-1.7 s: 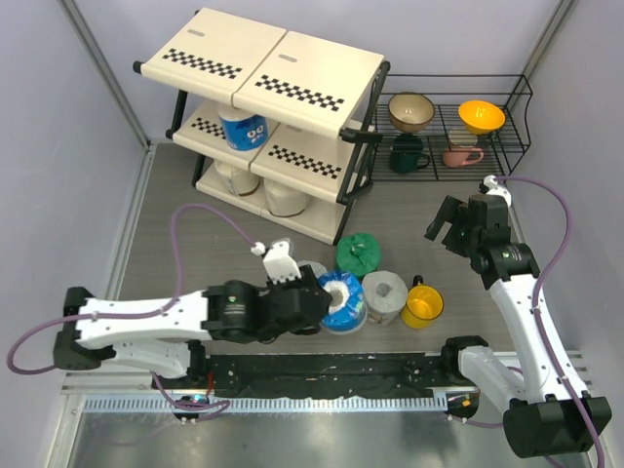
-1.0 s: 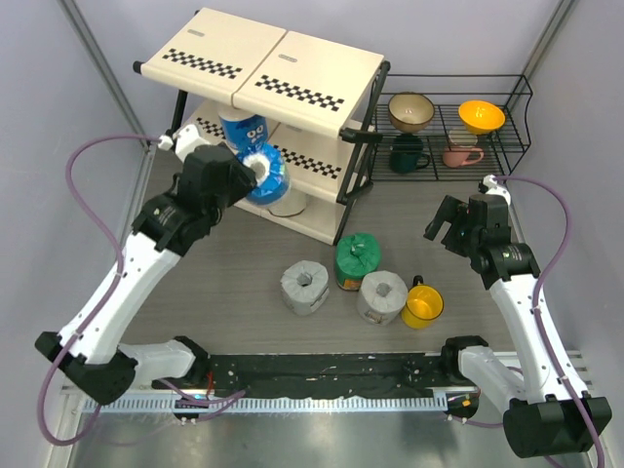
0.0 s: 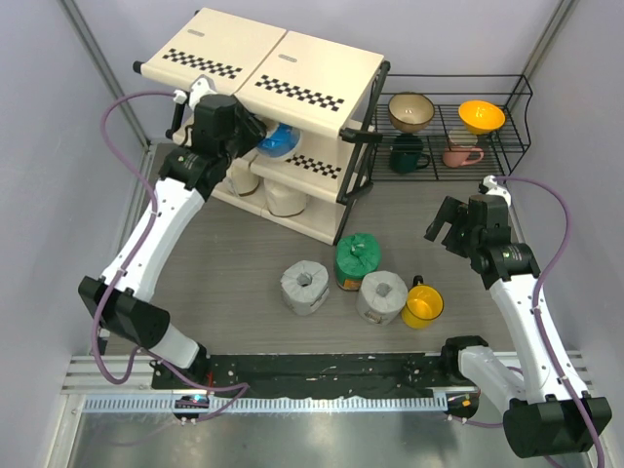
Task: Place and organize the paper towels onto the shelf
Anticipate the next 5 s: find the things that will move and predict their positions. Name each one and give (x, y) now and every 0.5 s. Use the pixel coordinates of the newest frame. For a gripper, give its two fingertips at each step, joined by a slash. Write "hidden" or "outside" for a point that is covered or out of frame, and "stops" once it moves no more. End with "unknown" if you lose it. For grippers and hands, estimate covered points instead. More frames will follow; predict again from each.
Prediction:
gray wrapped paper roll: (305, 288) (305, 288) (305, 288) (305, 288) (305, 288) (305, 287) (299, 287) (275, 208) (236, 127) (204, 64) (209, 33)
robot's left gripper: (251, 134)/(263, 125) (250, 141)/(268, 126) (232, 139)/(255, 118) (239, 217)/(265, 201) (267, 278)/(296, 272) (272, 283)/(300, 277) (281, 279)/(295, 276) (254, 215)/(269, 210) (207, 130)/(223, 122) (170, 74)/(181, 61) (185, 42)/(191, 28)

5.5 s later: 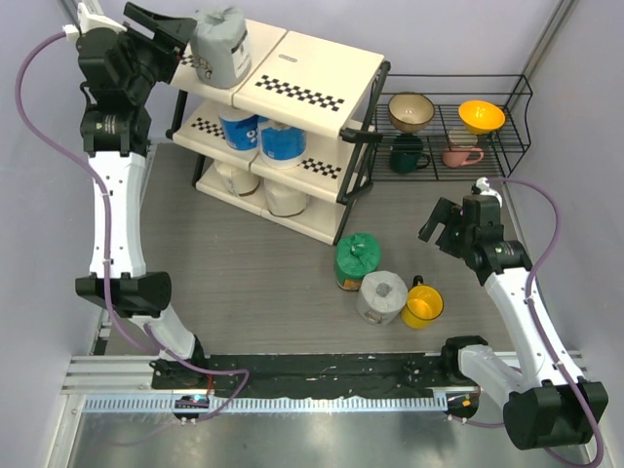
gray wrapped paper roll: (382, 297) (382, 297) (382, 297) (382, 297) (382, 297) (382, 297) (382, 297) (380, 299) (370, 278) (285, 151) (242, 56)
robot's left gripper: (183, 45)/(193, 20) (181, 52)/(193, 24) (183, 138)/(198, 120) (307, 285)/(335, 282) (351, 292)/(383, 291) (360, 283)/(392, 278) (353, 290)/(384, 287) (360, 293)/(382, 291) (357, 284)/(372, 283) (266, 161)/(280, 154) (204, 63)/(223, 50)

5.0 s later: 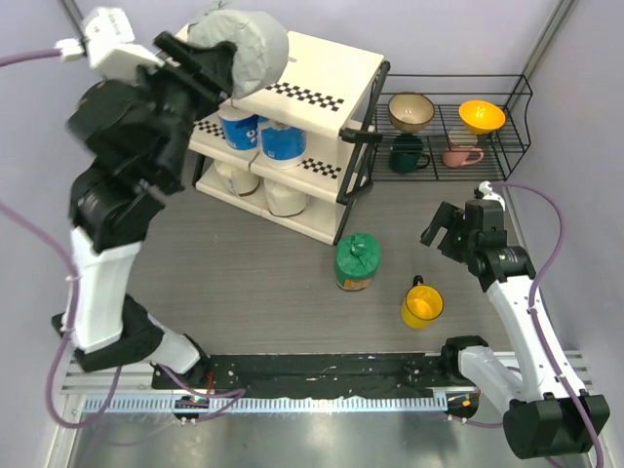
gray wrapped paper roll: (240, 53) (257, 61) (258, 62) (264, 60) (272, 56) (278, 54) (278, 54) (278, 54) (278, 54) (279, 52) (279, 47)
robot's left gripper: (209, 60)/(228, 47) (230, 68)/(247, 56) (227, 69)/(245, 55) (224, 65)/(249, 42) (210, 64)/(236, 35) (162, 99)/(191, 72) (176, 94)/(208, 68) (144, 85)/(173, 54) (155, 82)/(183, 52) (163, 77)/(190, 48) (178, 81)/(204, 53)
robot's right gripper: (424, 235)/(456, 250) (424, 236)/(456, 250) (424, 236)/(457, 250) (424, 237)/(456, 251) (424, 237)/(457, 251) (440, 204)/(473, 220) (454, 190)/(490, 205) stops

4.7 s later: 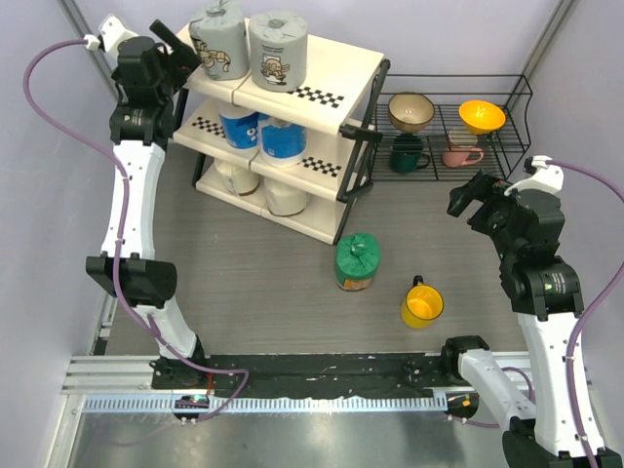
robot's left gripper: (166, 77)/(192, 48) (182, 84)/(209, 57) (169, 96)/(197, 68) (151, 132)/(176, 103) (231, 202)/(248, 183) (288, 185)/(301, 169) (298, 153)/(305, 136) (299, 152)/(306, 133) (295, 148)/(300, 129) (292, 146)/(296, 128) (275, 209)/(276, 200)
robot's right gripper: (454, 190)/(491, 205) (454, 191)/(491, 206) (455, 192)/(493, 206) (457, 193)/(494, 207) (455, 197)/(491, 212) (454, 200)/(491, 215) (454, 202)/(490, 216) stops

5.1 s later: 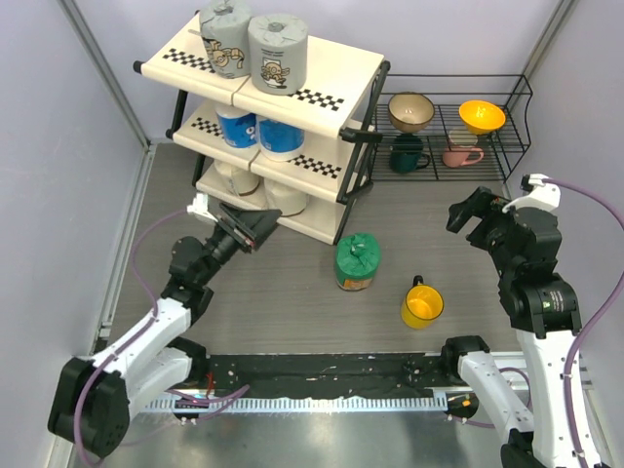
robot's left gripper: (276, 221)/(278, 209) (299, 227)/(301, 208) (309, 211)/(309, 192) (311, 203)/(312, 185) (308, 206)/(308, 187) (300, 202)/(299, 182) (296, 196)/(294, 176) (292, 215)/(291, 194) (248, 210)/(240, 190) (200, 179)/(188, 162) (197, 190)/(185, 170)

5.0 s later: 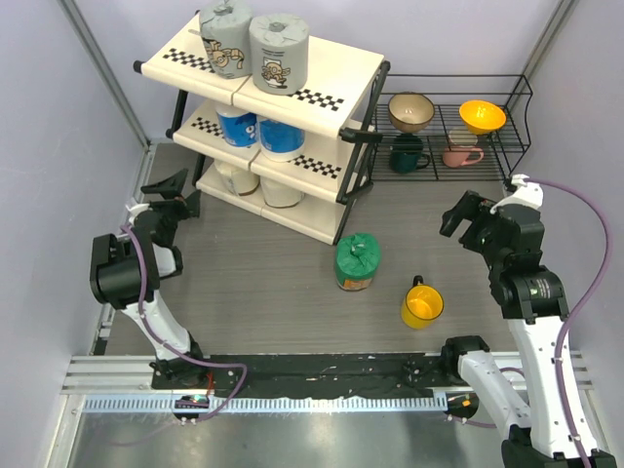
robot's left gripper: (197, 190)/(185, 170) (197, 172)/(185, 153) (204, 175)/(194, 154) (214, 167)/(206, 146) (226, 163)/(220, 142) (231, 169)/(225, 148) (210, 185)/(203, 162) (233, 225)/(246, 201) (293, 268)/(321, 255) (325, 262)/(354, 250) (330, 262)/(359, 252)

